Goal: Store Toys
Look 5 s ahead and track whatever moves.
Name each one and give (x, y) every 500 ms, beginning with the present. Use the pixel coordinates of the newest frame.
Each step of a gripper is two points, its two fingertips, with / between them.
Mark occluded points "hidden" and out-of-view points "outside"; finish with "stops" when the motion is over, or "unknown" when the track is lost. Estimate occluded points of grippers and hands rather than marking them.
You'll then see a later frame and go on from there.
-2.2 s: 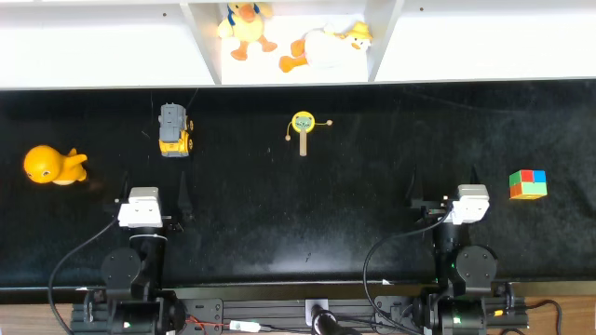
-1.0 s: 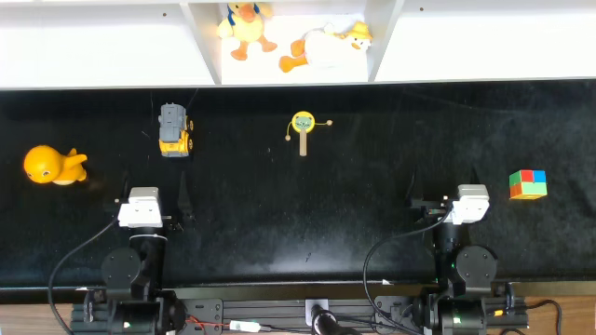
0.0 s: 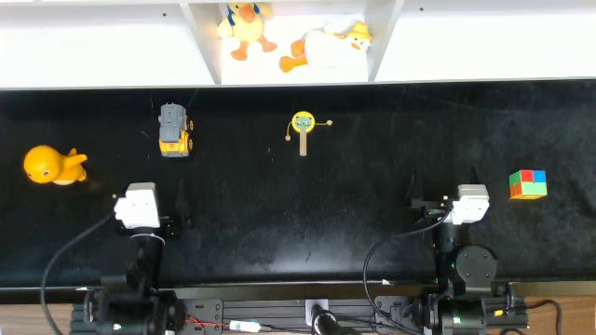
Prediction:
orange dinosaur toy: (55, 165) (55, 165) (55, 165) (55, 165) (54, 165) (50, 159) (42, 121) (34, 84) (40, 71) (47, 65) (51, 58)
robot's left gripper: (131, 181)/(181, 179) (78, 165)/(133, 162) (3, 184)/(57, 170) (9, 163)/(57, 154) (27, 167)/(62, 160) (36, 163)/(39, 162) (14, 106)/(18, 105) (22, 86)/(26, 85) (37, 68)/(41, 67) (38, 64)/(42, 63) (49, 52)/(54, 50)

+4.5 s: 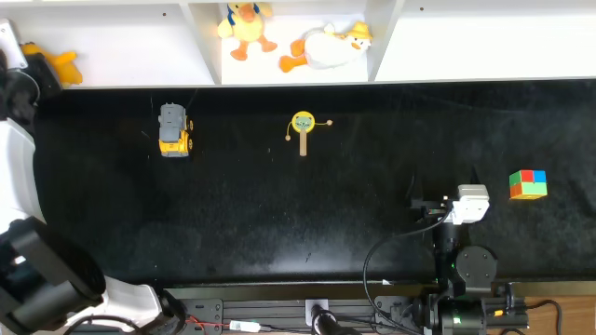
orange dinosaur toy: (47, 65) (51, 58) (54, 52) stops
yellow and grey toy truck: (175, 130) (175, 130) (175, 130) (175, 130) (175, 130) (175, 130) (179, 128) (178, 132) (170, 132) (165, 90) (164, 49)
robot's left gripper: (38, 64)/(42, 63) (49, 52)/(54, 50) (31, 51)/(66, 42) (30, 63)/(78, 50) (88, 143)/(134, 132) (143, 130)/(188, 129) (164, 135)/(194, 132) (170, 131)/(190, 129) (154, 144)/(176, 143) (148, 87)/(169, 85) (141, 48)/(185, 45)

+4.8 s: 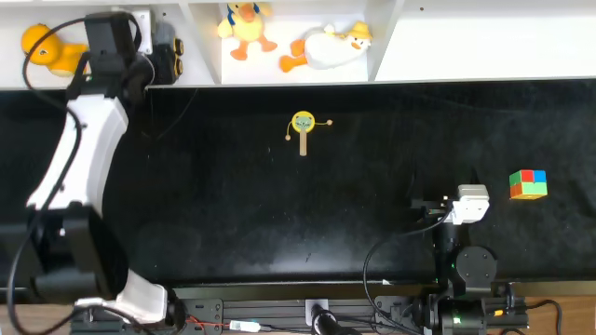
yellow and grey toy truck: (164, 51) (165, 46) (165, 41) stops
yellow rattle drum: (304, 130) (304, 130) (304, 130) (304, 130) (304, 130) (304, 130) (304, 130) (304, 130) (304, 130) (309, 132) (344, 132)
robot's left gripper: (150, 53)/(172, 52) (134, 78)/(180, 75) (110, 144)/(161, 135) (116, 177)/(166, 169) stops
robot's right gripper: (419, 166)/(472, 166) (419, 166)/(472, 166) (419, 166)/(472, 166) (419, 166)/(472, 166) (419, 166)/(472, 166) (407, 170)/(458, 166) (360, 183)/(405, 172) (298, 155)/(341, 146) (293, 150)/(330, 145) (308, 149)/(318, 148) (362, 171)/(366, 171)

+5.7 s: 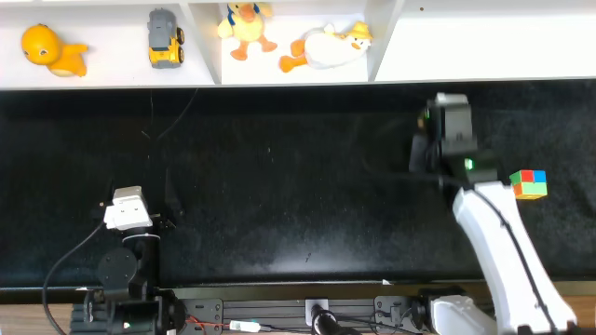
yellow rattle drum: (436, 121) (419, 57) (413, 43) stops
multicoloured puzzle cube: (528, 184) (528, 184) (528, 184) (528, 184) (528, 184) (528, 184) (528, 184) (528, 184) (528, 184) (530, 178) (536, 129)
robot's right gripper: (435, 142)/(440, 142) (416, 74)/(421, 73) (405, 72)/(422, 70) (421, 157)/(474, 156) (427, 204)/(482, 204) (447, 173)/(498, 169) (505, 187)/(557, 192) (520, 196)/(569, 198) (513, 189)/(554, 188) (518, 187)/(540, 187) (506, 154)/(529, 154)

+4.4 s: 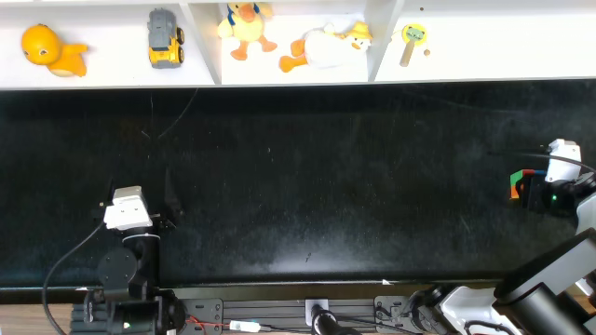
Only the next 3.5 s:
multicoloured puzzle cube: (529, 184) (535, 135) (542, 87) (517, 49) (508, 39) stops
robot's right gripper: (519, 188)/(542, 188) (503, 162)/(526, 161) (530, 85)/(556, 84) (499, 46)/(532, 44) (494, 85)/(545, 86) (446, 130)/(498, 127) (416, 181)/(466, 177) (422, 175)/(475, 172)

